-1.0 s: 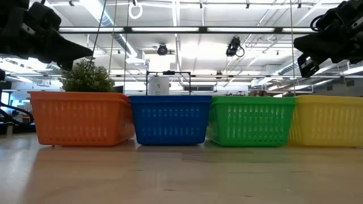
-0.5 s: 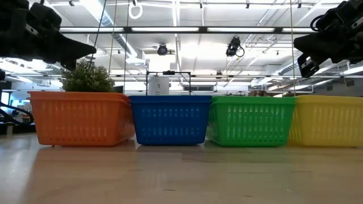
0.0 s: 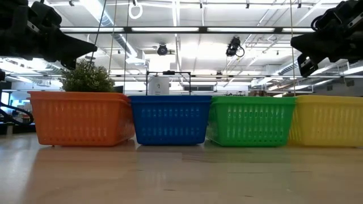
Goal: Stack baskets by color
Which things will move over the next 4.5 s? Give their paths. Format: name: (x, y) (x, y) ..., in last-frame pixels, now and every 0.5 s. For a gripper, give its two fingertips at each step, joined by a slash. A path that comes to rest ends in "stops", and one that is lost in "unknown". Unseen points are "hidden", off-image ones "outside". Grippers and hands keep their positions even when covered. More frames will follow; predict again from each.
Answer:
robot's right gripper: (292, 40)/(290, 42) (288, 47)/(287, 48) stops

